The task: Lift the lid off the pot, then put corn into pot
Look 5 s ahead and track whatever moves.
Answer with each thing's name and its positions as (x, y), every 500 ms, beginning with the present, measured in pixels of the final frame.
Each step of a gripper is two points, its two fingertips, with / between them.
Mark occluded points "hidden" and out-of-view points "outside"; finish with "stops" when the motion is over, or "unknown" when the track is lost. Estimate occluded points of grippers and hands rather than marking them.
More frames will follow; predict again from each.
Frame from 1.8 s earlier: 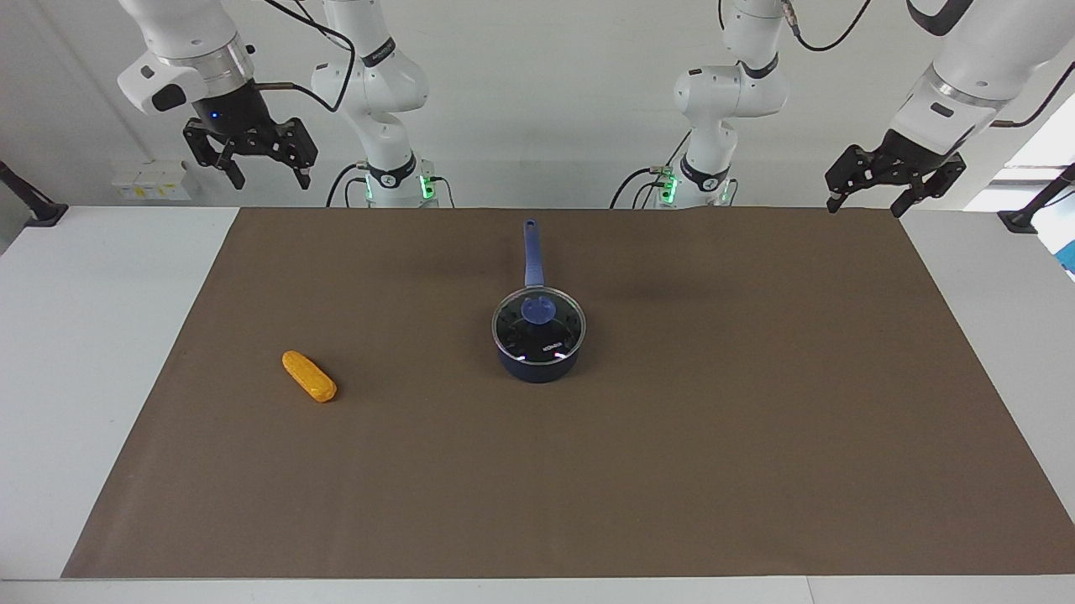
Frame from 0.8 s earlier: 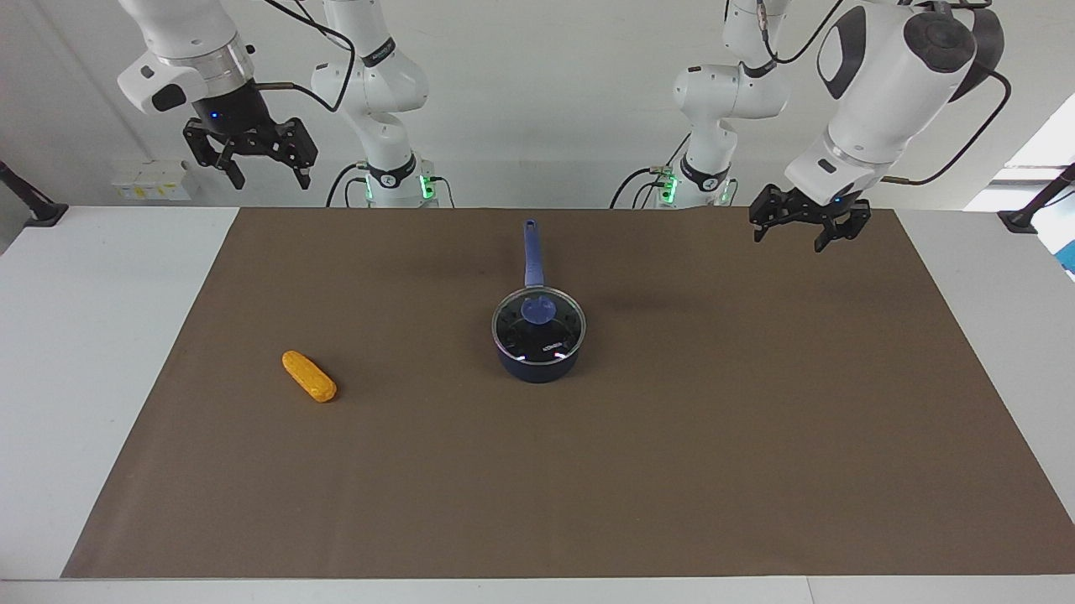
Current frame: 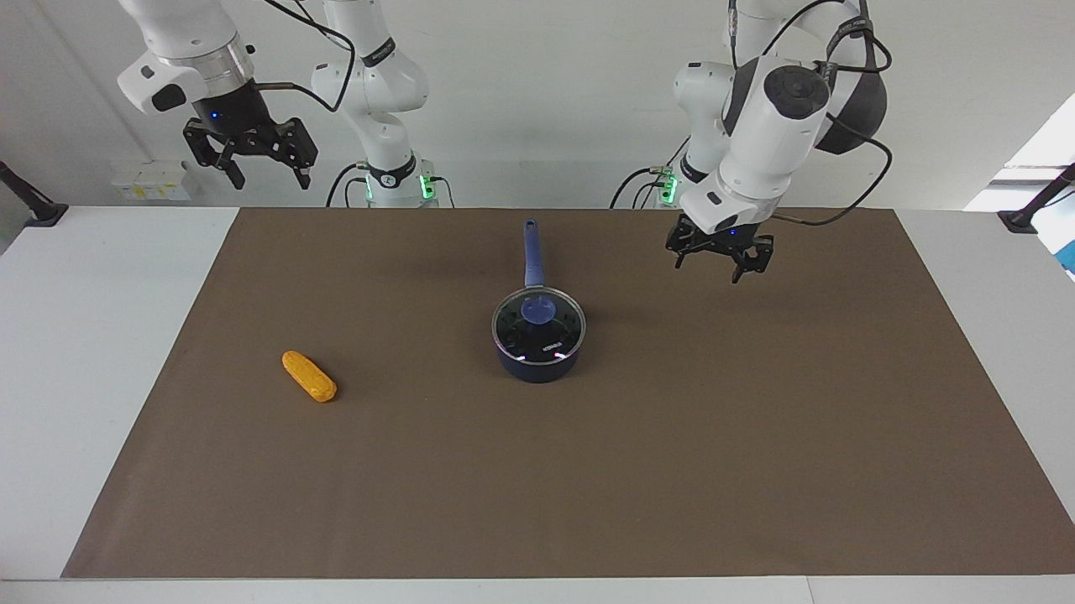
glass lid with blue knob: (539, 324) (539, 324) (539, 324) (539, 324) (539, 324) (537, 324) (544, 323) (592, 334) (657, 353) (729, 366) (764, 354)
robot's left gripper: (680, 266)/(732, 279) (620, 290)/(669, 301) (553, 286)/(601, 290) (506, 304)/(553, 301) (510, 315)/(557, 311) (516, 318)/(553, 316) (528, 320)/(551, 319) (559, 324)/(583, 324) (634, 343)/(660, 346) (719, 357)/(744, 364) (767, 352)/(791, 360)
robot's right gripper: (242, 184)/(303, 185) (242, 184)/(303, 185) (242, 184)/(303, 185) (242, 184)/(303, 185) (240, 184)/(301, 185) (240, 209)/(303, 205) (248, 299)/(310, 283) (281, 394)/(328, 362) (299, 415)/(333, 378) (292, 406)/(324, 373) (303, 392)/(319, 378)

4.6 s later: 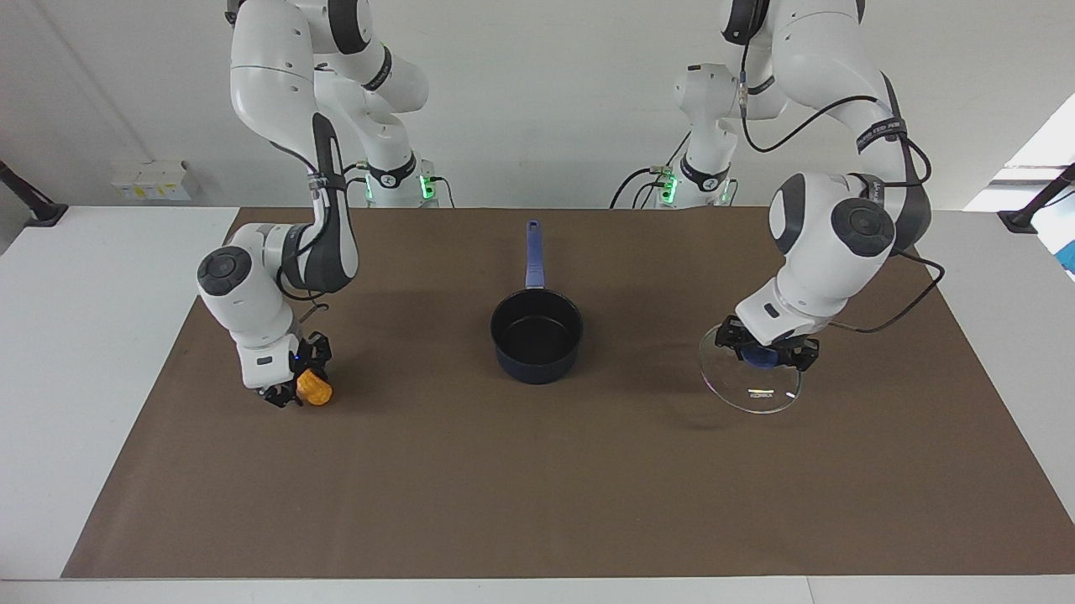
glass lid with blue knob: (751, 369) (770, 347) (781, 328) stops
yellow corn cob: (304, 379) (309, 367) (335, 351) (435, 334) (516, 330) (529, 335) (539, 338) stops
robot's left gripper: (738, 360)/(763, 367) (772, 345)/(796, 353) (769, 320)/(791, 327) (769, 320)/(794, 328) (770, 320)/(816, 333) (765, 316)/(815, 325) (788, 290)/(842, 298) (821, 284)/(873, 285) (838, 237)/(893, 237) (841, 216)/(900, 216) (838, 218)/(896, 218)
robot's right gripper: (297, 403)/(321, 377) (301, 390)/(318, 377) (329, 361)/(351, 353) (431, 340)/(454, 336) (510, 337)/(532, 334) (525, 349)/(545, 346) (527, 344)/(546, 340) (524, 343)/(547, 338) (497, 341)/(545, 332) (402, 306)/(461, 303) (331, 236)/(393, 239)

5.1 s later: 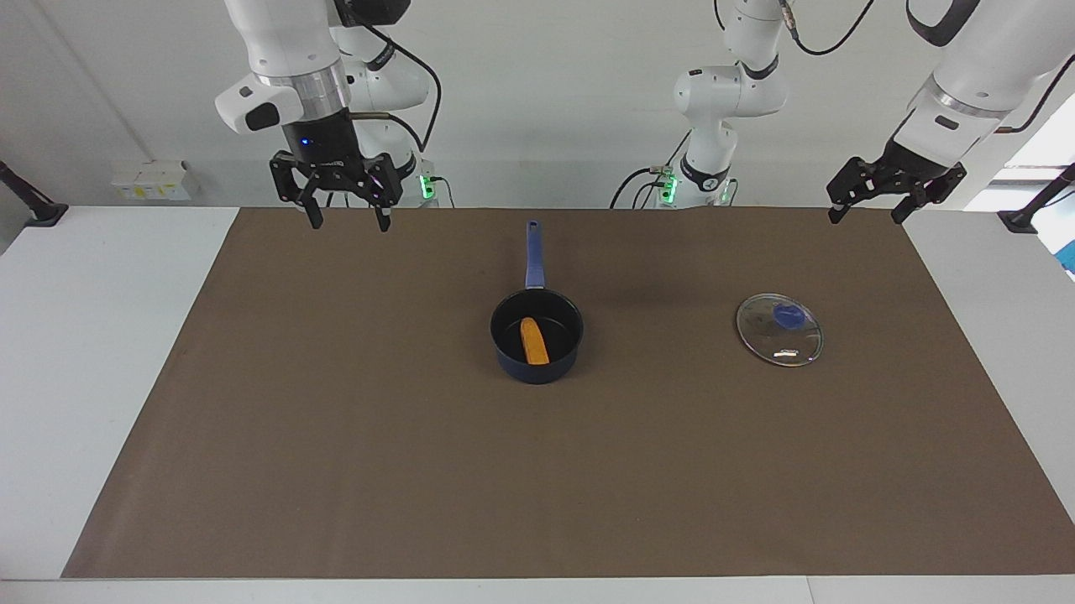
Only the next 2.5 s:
robot's right gripper: (319, 225)/(382, 228) (244, 182)/(306, 186) (242, 172)/(303, 173) (208, 181)/(267, 184) (205, 189)/(267, 192) (217, 187)/(280, 190)

